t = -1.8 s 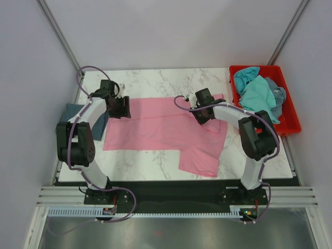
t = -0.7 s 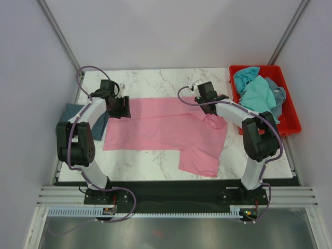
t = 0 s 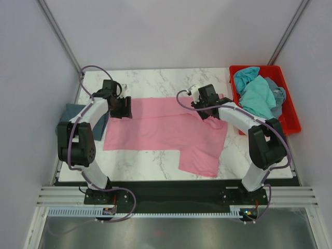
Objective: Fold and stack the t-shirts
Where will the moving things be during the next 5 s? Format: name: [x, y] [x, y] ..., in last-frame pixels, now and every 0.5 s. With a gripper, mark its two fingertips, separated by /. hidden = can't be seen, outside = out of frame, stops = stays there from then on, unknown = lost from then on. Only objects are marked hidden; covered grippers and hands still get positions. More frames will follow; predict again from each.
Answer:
robot's left gripper: [122, 117]/[132, 117] [122, 117]/[132, 117] [122, 117]/[132, 117] [122, 117]/[132, 117] [122, 117]/[132, 117] [122, 117]/[132, 117] [122, 117]/[132, 117] [119, 114]/[133, 114] [115, 103]/[129, 104] [111, 101]/[125, 103] [114, 103]/[123, 104]
robot's right gripper: [200, 115]/[202, 114] [200, 121]/[202, 120] [199, 120]/[202, 118] [200, 119]/[202, 118] [201, 118]/[201, 118] [195, 118]/[195, 118] [187, 123]/[187, 123] [197, 105]/[202, 103] [211, 105]/[217, 104] [215, 103]/[221, 102] [215, 104]/[221, 103]

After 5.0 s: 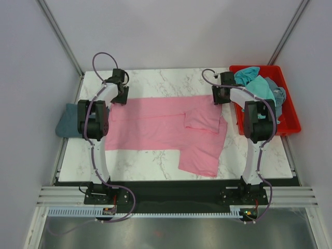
pink t-shirt: [172, 130] [172, 124] [172, 118] stops
robot's left gripper: [115, 103]/[122, 104] [121, 102]/[121, 102] [118, 93]/[123, 94] [107, 79]/[121, 81] [115, 115]/[128, 118] [112, 109]/[125, 112] [112, 108]/[125, 111] [109, 109]/[123, 110] [107, 131]/[117, 127] [107, 133]/[116, 129] [107, 138]/[114, 135]
robot's right gripper: [215, 104]/[221, 103] [218, 99]/[218, 99] [217, 92]/[217, 92] [217, 83]/[226, 79] [215, 143]/[217, 136] [211, 160]/[210, 152] [210, 164]/[209, 157] [209, 162]/[209, 162] [209, 160]/[209, 160] stops

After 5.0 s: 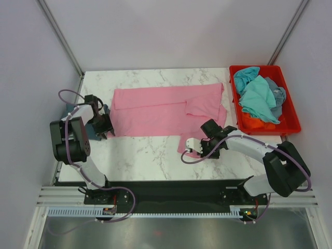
pink t-shirt: [172, 117] [172, 115] [171, 112] [169, 108] [169, 105] [169, 103] stops
robot's left gripper: [107, 138]/[114, 135] [111, 134]/[111, 134] [110, 123]/[110, 123] [111, 117]/[111, 117] [111, 108]/[111, 108] [112, 103]/[112, 103] [112, 103]/[112, 103] [109, 102]/[120, 99] [113, 112]/[124, 109] [111, 113]/[123, 110] [109, 115]/[121, 113]
robot's right gripper: [207, 158]/[207, 158] [209, 149]/[209, 149] [214, 124]/[214, 124] [218, 104]/[218, 104] [216, 83]/[216, 83] [213, 78]/[213, 78] [210, 73]/[210, 73] [211, 80]/[221, 72] [207, 95]/[218, 89] [219, 102]/[230, 100] [215, 109]/[225, 108]

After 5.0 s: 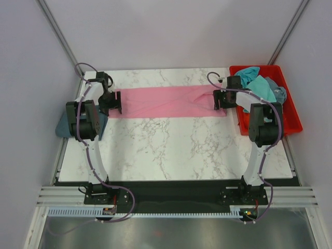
pink t-shirt: [168, 102] [168, 102] [170, 104] [171, 106] [171, 112] [171, 118] [172, 122] stops
robot's left gripper: [109, 115]/[121, 113] [113, 114]/[115, 114] [120, 127]/[120, 127] [132, 143]/[132, 143] [149, 157]/[149, 157] [160, 164]/[165, 174] [168, 149]/[176, 163] [139, 132]/[153, 138] [139, 140]/[149, 144] [145, 147]/[145, 147] [156, 155]/[156, 155]
robot's right gripper: [215, 109]/[225, 108] [220, 109]/[220, 109] [219, 98]/[219, 98] [215, 88]/[215, 88] [206, 83]/[206, 83] [201, 82]/[204, 82] [212, 64]/[222, 65] [197, 100]/[204, 104] [198, 98]/[200, 99] [197, 95]/[197, 95] [191, 91]/[191, 91]

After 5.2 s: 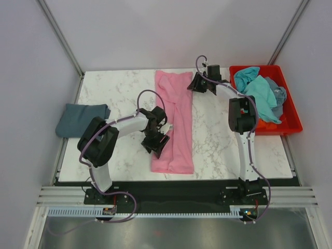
pink t-shirt: [173, 122] [173, 122] [173, 122] [173, 122] [173, 122] [173, 122] [174, 122] [174, 113] [174, 105] [174, 101] [174, 101]
robot's left gripper: [151, 153]/[159, 157] [145, 138]/[158, 143] [147, 161]/[158, 157] [149, 162]/[159, 158] [150, 164]/[159, 159] [151, 165]/[159, 161] [156, 163]/[156, 163] [160, 154]/[160, 154] [164, 122]/[164, 122] [163, 105]/[163, 105] [160, 102]/[163, 101]
robot's right gripper: [188, 89]/[192, 90] [204, 93]/[210, 96] [201, 149]/[206, 155] [193, 164]/[199, 169] [190, 165]/[195, 169] [188, 165]/[190, 167] [191, 166]/[191, 166] [192, 150]/[192, 150] [192, 112]/[192, 112] [188, 103]/[188, 103] [186, 98]/[186, 98]

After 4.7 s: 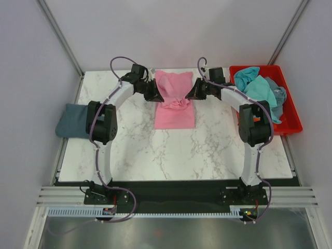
robot's left gripper: [164, 101]/[164, 101] [152, 100]/[164, 96] [147, 126]/[157, 120] [152, 131]/[159, 125] [158, 130]/[162, 127] [160, 129]/[160, 129] [159, 127]/[159, 127] [158, 117]/[158, 117] [157, 119]/[157, 119] [161, 97]/[161, 97] [159, 90]/[159, 90]
robot's right gripper: [186, 98]/[186, 98] [188, 95]/[193, 97] [193, 121]/[198, 126] [192, 122]/[196, 127] [187, 121]/[191, 125] [187, 124]/[189, 126] [190, 124]/[190, 124] [192, 111]/[192, 111] [193, 117]/[193, 117] [188, 96]/[188, 96] [185, 89]/[185, 89]

